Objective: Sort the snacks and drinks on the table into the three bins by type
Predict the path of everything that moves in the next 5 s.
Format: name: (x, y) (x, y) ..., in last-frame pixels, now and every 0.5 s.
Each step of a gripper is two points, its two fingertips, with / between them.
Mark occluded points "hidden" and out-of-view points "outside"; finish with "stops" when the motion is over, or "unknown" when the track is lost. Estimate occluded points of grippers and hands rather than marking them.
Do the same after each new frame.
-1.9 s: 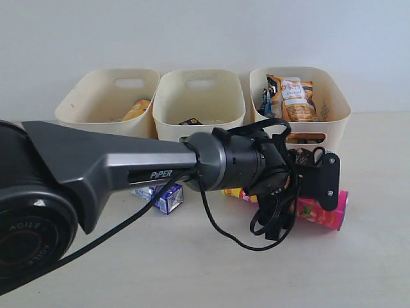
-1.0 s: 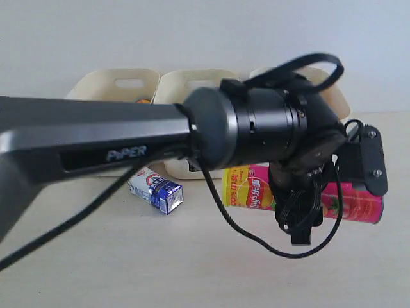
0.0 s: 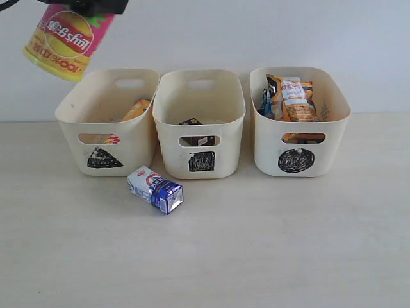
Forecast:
pink Lay's chip can: (79, 19) (78, 49) (96, 72) (98, 99) (99, 120) stops
robot's left gripper: outside/(120, 3) (66, 47)/(102, 49) (86, 77)/(118, 78) (91, 89)/(124, 90) (89, 68)/(95, 68) (47, 85)/(49, 85) outside outside stops
robot's right gripper: outside outside outside outside outside outside outside outside outside outside (379, 89)/(379, 89)

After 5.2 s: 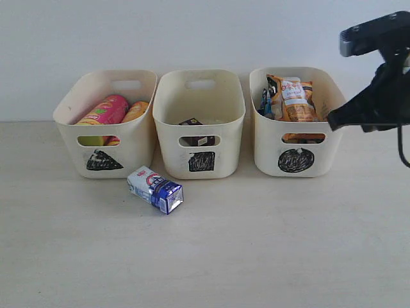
blue and white milk carton: (155, 190) (155, 190) (155, 190) (155, 190) (155, 190) (153, 163) (176, 102) (208, 72) (213, 88) (213, 112) (213, 135)
robot's right gripper: (365, 126)/(365, 126) (251, 178)/(251, 178) (173, 211)/(199, 186) (148, 200)/(178, 173) (145, 207)/(174, 182) (153, 190)/(171, 176) (185, 108)/(203, 90) (203, 72)/(224, 60) (201, 100)/(220, 91) (223, 96)/(253, 83) (302, 108)/(302, 108)

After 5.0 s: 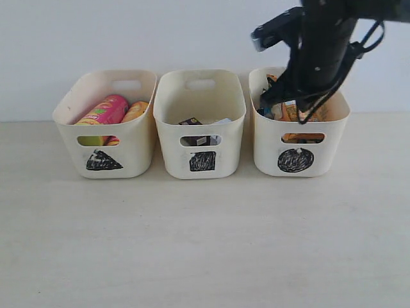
robot's right gripper: (302, 108)/(302, 108) (381, 87)/(381, 87) outside outside outside outside outside outside outside stops

